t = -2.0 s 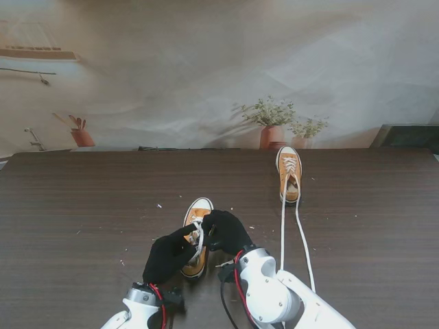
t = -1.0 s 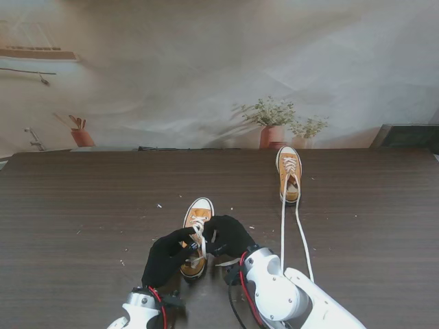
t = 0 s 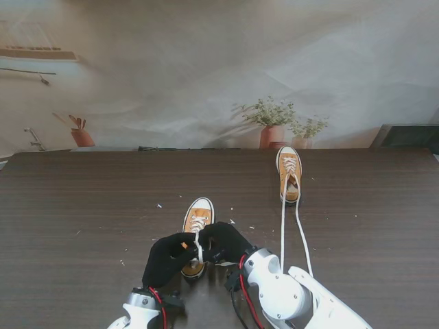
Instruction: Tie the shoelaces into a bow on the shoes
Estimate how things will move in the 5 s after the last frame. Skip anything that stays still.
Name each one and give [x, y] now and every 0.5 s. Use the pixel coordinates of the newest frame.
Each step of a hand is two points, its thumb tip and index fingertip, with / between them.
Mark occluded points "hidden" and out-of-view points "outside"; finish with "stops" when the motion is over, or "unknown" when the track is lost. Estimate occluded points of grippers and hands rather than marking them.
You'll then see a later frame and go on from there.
left black-gloved robot hand: [196, 251]/[195, 236] [196, 251]/[195, 238] [195, 252]/[194, 239] [192, 254]/[191, 240] [194, 255]/[193, 240] [196, 254]/[195, 240] [192, 251]/[191, 243] [186, 250]/[185, 245] [193, 256]/[193, 240] [190, 252]/[190, 243] [183, 249]/[183, 244]

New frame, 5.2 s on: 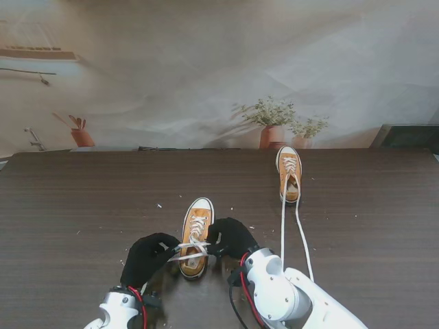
left black-gloved robot hand: [179, 248]/[180, 243] [165, 246]/[166, 241] [152, 242]/[153, 237] [140, 234]/[139, 230] [167, 245]/[169, 234] [182, 245]/[184, 235] [186, 245]/[186, 241] [177, 242]/[179, 237] [177, 243]/[178, 237] [182, 246]/[183, 238] [186, 249]/[188, 239]
right black-gloved robot hand: [207, 248]/[208, 241] [213, 245]/[215, 239] [217, 243]/[218, 237] [226, 237]/[227, 232] [223, 239]/[224, 234] [222, 241]/[223, 235] stops

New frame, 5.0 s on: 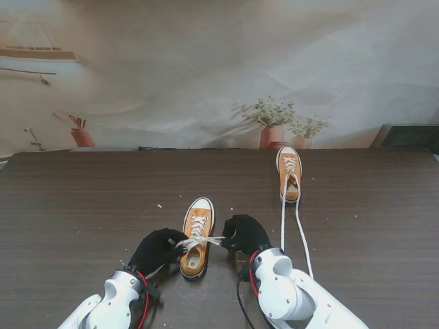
left black-gloved robot hand: [186, 249]/[188, 239] [173, 242]/[172, 235] [165, 242]/[163, 234] [158, 241]/[155, 235] [157, 240]/[152, 228] [158, 238]/[150, 218] [160, 237]/[149, 209] [185, 244]/[178, 211] [185, 246]/[194, 218] [188, 252]/[197, 221] [192, 259]/[198, 224]
right black-gloved robot hand: [222, 243]/[224, 237] [223, 243]/[224, 237] [224, 244]/[226, 238] [225, 245]/[227, 239] [228, 248]/[231, 235] [233, 251]/[236, 230] [237, 254]/[241, 225] [261, 256]/[266, 228] [266, 258]/[271, 231] [270, 258]/[275, 231] [274, 257]/[280, 230]

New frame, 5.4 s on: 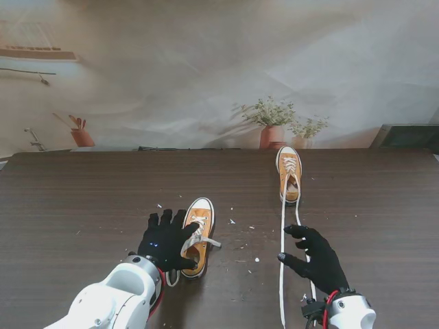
orange sneaker with white laces: [198, 238] [198, 238] [198, 238] [199, 237] [199, 233] [196, 211] [194, 181] [192, 185] [192, 191] stops
left black-gloved robot hand: [196, 265]/[198, 225] [200, 251]/[206, 217] [198, 252]/[208, 220] [198, 252]/[210, 223] [197, 247]/[211, 219] [195, 222]/[205, 195] [193, 191]/[205, 167] [192, 192]/[203, 170] [194, 203]/[199, 178] [196, 203]/[187, 175] [199, 252]/[196, 218]
right black-gloved robot hand: [278, 256]/[284, 230] [283, 254]/[288, 229] [287, 252]/[292, 229] [288, 252]/[293, 229] [289, 252]/[293, 230] [288, 251]/[292, 230] [287, 250]/[290, 230] [287, 249]/[290, 229] [287, 250]/[290, 230] [287, 250]/[289, 230] [270, 253]/[272, 230]

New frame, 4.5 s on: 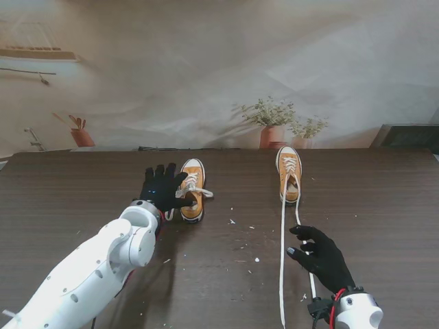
left black-gloved robot hand: [196, 203]/[187, 175] [199, 254]/[197, 219] [171, 277]/[169, 246] [165, 275]/[162, 247] [164, 272]/[160, 246] [167, 271]/[163, 245] [170, 271]/[167, 245] [173, 272]/[170, 246] [176, 273]/[173, 247] [179, 272]/[176, 248] [180, 274]/[177, 249]
right black-gloved robot hand: [287, 250]/[289, 230] [269, 254]/[272, 230] [263, 258]/[265, 232] [267, 219]/[269, 193] [276, 191]/[275, 166] [287, 184]/[283, 160] [289, 185]/[284, 163] [289, 183]/[280, 168] [288, 182]/[278, 171] [289, 184]/[282, 177] [288, 186]/[284, 181]

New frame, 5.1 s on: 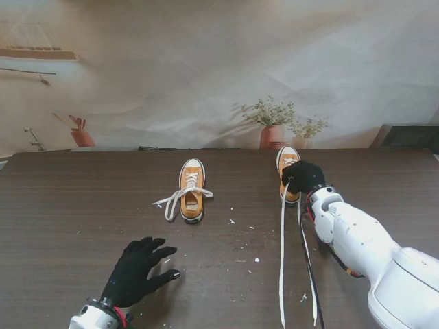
orange sneaker with white laces: [289, 175] [290, 186] [289, 195] [293, 196] [296, 194] [296, 194] [296, 194] [296, 196] [295, 197] [282, 207] [249, 222]
left black-gloved robot hand: [180, 274]/[177, 249] [182, 277]/[180, 251] [184, 279]/[181, 253] [183, 278]/[181, 252] [184, 278]/[182, 253] [185, 278]/[184, 254] [186, 279]/[185, 254] [186, 277]/[185, 254] [185, 276]/[185, 254] [180, 275]/[180, 252] [170, 273]/[171, 250]
right black-gloved robot hand: [288, 186]/[283, 181] [286, 203]/[279, 197] [283, 211]/[274, 204] [289, 212]/[273, 195] [296, 204]/[280, 186] [308, 204]/[291, 187] [309, 209]/[290, 194] [303, 207]/[287, 193] [297, 205]/[284, 192] [280, 210]/[269, 199] [249, 227]/[234, 215]

